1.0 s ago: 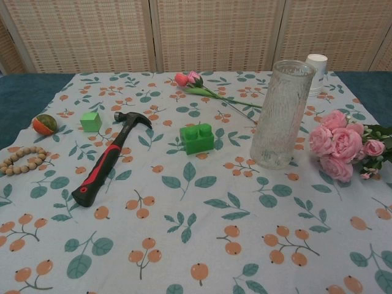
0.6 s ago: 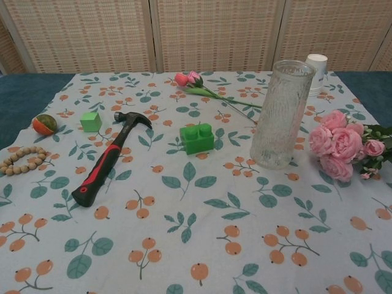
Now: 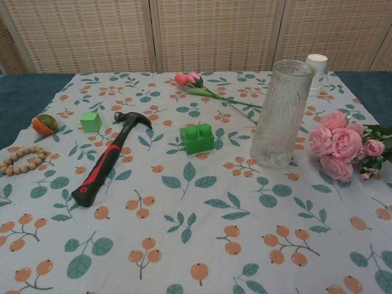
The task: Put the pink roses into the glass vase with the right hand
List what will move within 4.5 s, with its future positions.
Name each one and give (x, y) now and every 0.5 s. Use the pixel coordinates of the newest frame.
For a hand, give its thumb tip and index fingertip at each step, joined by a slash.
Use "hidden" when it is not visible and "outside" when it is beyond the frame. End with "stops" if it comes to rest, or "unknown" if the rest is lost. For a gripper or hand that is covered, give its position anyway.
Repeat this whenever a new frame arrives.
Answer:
pink rose bouquet: (349, 145) (350, 147) (358, 148) (375, 73) (359, 21) (316, 21) (321, 17) (333, 29) (332, 38) (320, 34)
robot hand: outside (372, 163)/(347, 116) (380, 156)/(363, 125) outside outside outside outside (345, 9)/(343, 2) outside outside

